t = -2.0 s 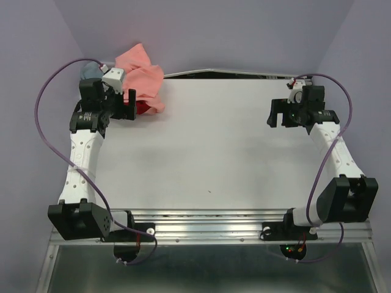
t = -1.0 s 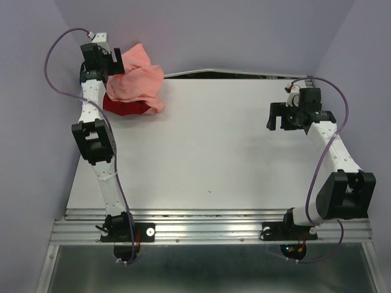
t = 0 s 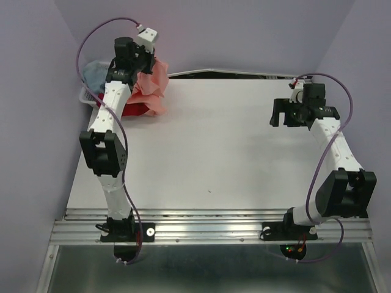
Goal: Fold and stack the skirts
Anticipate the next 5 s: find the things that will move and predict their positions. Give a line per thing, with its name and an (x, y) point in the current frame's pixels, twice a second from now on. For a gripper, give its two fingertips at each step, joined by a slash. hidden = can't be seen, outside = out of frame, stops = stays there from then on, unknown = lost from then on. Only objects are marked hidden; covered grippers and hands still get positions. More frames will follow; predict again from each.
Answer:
pink pleated skirt: (145, 85) (172, 110) (188, 132) (194, 140) (194, 140) (194, 141) (214, 121) (260, 116) (261, 119) stops
white plastic basket: (119, 90) (131, 99) (148, 108) (155, 112) (155, 112) (155, 113) (151, 115) (145, 114) (149, 112) (150, 112) (151, 106)
red skirt: (124, 99) (131, 106) (146, 116) (152, 120) (152, 120) (153, 121) (150, 123) (148, 119) (156, 116) (157, 116) (162, 110)
light blue skirt: (100, 77) (123, 87) (146, 95) (155, 98) (155, 98) (156, 99) (151, 100) (143, 100) (144, 99) (146, 99) (147, 96)
robot's left gripper: (155, 61)/(155, 61) (216, 146)/(216, 146) (223, 132)/(228, 141) (136, 91)/(148, 92) (123, 114)/(134, 112) (134, 118)/(135, 117) (129, 118)/(130, 117) (119, 123)/(120, 122) (121, 119)/(132, 114) (115, 110)/(118, 127) (147, 132)/(146, 135)
robot's right gripper: (271, 122)/(291, 122) (276, 123)/(294, 125) (264, 123)/(278, 126) (217, 113)/(228, 113) (192, 119)/(203, 116) (195, 118)/(195, 118) (241, 82)/(241, 82) (262, 82)/(262, 82) (262, 86)/(262, 86) stops

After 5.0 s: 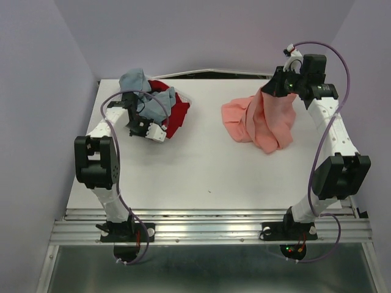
pink pleated skirt: (261, 119) (261, 120) (239, 132) (226, 137) (225, 137) (225, 137) (225, 137) (224, 138) (221, 127) (225, 117) (230, 116)
white plastic basket: (152, 106) (120, 92) stops
red skirt: (162, 110) (132, 87) stops
light blue skirt: (147, 96) (114, 83) stops
robot's left gripper: (147, 132)/(146, 135) (141, 107)/(142, 110) (137, 83)/(149, 100) (154, 106)/(168, 118) (176, 122)/(186, 128) (188, 127)/(198, 131) (194, 133)/(195, 133) (193, 132)/(193, 132) (181, 107)/(181, 107) (174, 87)/(174, 87) (183, 71)/(183, 71)
robot's right gripper: (262, 88)/(262, 88) (260, 90)/(260, 90) (202, 132)/(203, 132) (219, 123)/(231, 119) (217, 121)/(228, 117) (218, 122)/(221, 121) (215, 125)/(226, 119) (218, 129)/(218, 129) (238, 104)/(238, 104) (272, 82)/(272, 82) (276, 68)/(276, 68)

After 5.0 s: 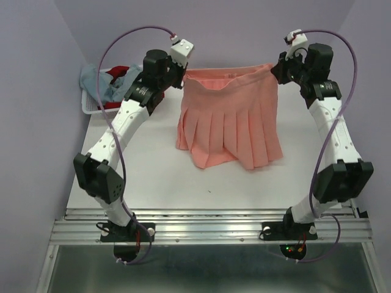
pink pleated skirt: (230, 116) (242, 59) (228, 109) (228, 130) (229, 133) (229, 136) (235, 147) (230, 156) (227, 160) (221, 166) (218, 169)
robot's left gripper: (183, 71)/(183, 71) (189, 35)/(189, 35) (189, 109)/(189, 109) (184, 138)/(190, 151) (187, 140)/(193, 146) (190, 146)/(195, 150) (190, 124)/(197, 130) (188, 120)/(195, 127) (187, 158)/(190, 164) (181, 138)/(186, 144) (180, 115)/(186, 122)
robot's right gripper: (276, 67)/(276, 67) (287, 23)/(287, 23) (272, 103)/(272, 103) (269, 155)/(280, 136) (260, 137)/(270, 128) (267, 146)/(274, 139) (241, 172)/(245, 163) (250, 139)/(257, 132) (246, 159)/(251, 154) (237, 173)/(241, 167) (239, 102)/(249, 90)

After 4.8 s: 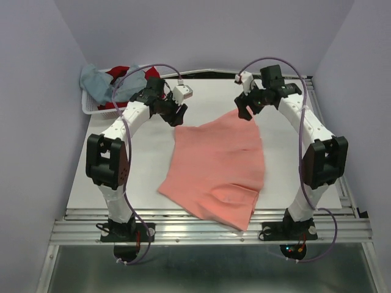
pink pleated skirt: (218, 169) (218, 169) (218, 169) (219, 167) (222, 147) (220, 134) (217, 146) (223, 152) (222, 153) (223, 155) (227, 157)
robot's left gripper: (177, 116)/(183, 123) (181, 117)/(188, 124) (181, 120)/(188, 127) (180, 127)/(183, 130) (185, 115)/(185, 115) (180, 99)/(180, 99) (171, 132)/(171, 132) (183, 150)/(183, 150) (184, 123)/(184, 123) (181, 148)/(181, 148) (189, 171)/(189, 172)
robot's right gripper: (238, 117)/(248, 107) (242, 111)/(250, 97) (241, 120)/(244, 107) (242, 113)/(242, 113) (243, 89)/(243, 89) (248, 77)/(248, 77) (242, 129)/(242, 129) (246, 152)/(246, 152) (248, 111)/(248, 111) (258, 146)/(258, 146) (258, 170)/(259, 167)

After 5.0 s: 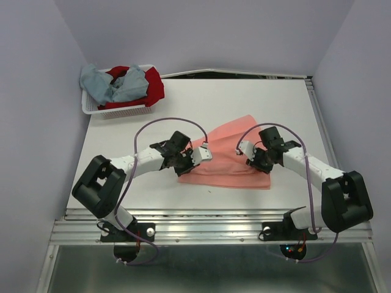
pink pleated skirt: (227, 157) (227, 157) (226, 157) (216, 145) (213, 140) stops
robot's left gripper: (189, 170)/(189, 172) (184, 163)/(189, 179) (191, 145)/(195, 151) (184, 159)/(185, 160) (193, 139)/(198, 143) (206, 158)/(210, 163) (202, 163)/(207, 168) (204, 166)/(206, 168) (208, 165)/(208, 165) (214, 168)/(214, 168) (216, 173)/(216, 173)
robot's right gripper: (258, 170)/(259, 166) (256, 154)/(265, 136) (253, 174)/(257, 162) (249, 148)/(253, 139) (238, 114)/(251, 104) (225, 154)/(228, 155) (218, 159)/(218, 160) (213, 167)/(213, 167) stops

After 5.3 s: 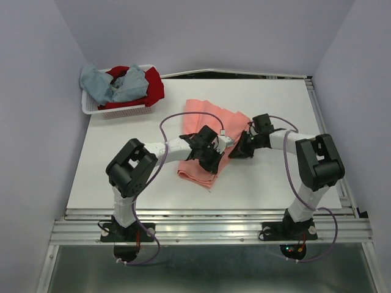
pink pleated skirt: (211, 139) (211, 139) (211, 139) (212, 139) (213, 139) (219, 139) (220, 140) (219, 141) (217, 142) (217, 141) (216, 137)
robot's left gripper: (217, 173)/(217, 173) (217, 173)/(217, 173) (217, 173)/(217, 173) (217, 173)/(217, 173) (217, 173)/(217, 173) (217, 173)/(217, 173) (213, 175)/(213, 175) (212, 173)/(213, 174) (185, 134)/(189, 138) (186, 164)/(186, 164) (179, 146)/(186, 158)
robot's right gripper: (229, 156)/(230, 156) (239, 119)/(248, 126) (241, 122)/(250, 129) (247, 122)/(250, 124) (255, 117)/(255, 117) (264, 124)/(264, 124) (258, 114)/(272, 118) (221, 137)/(226, 140) (223, 148)/(228, 150) (224, 145)/(229, 146) (224, 134)/(231, 132)

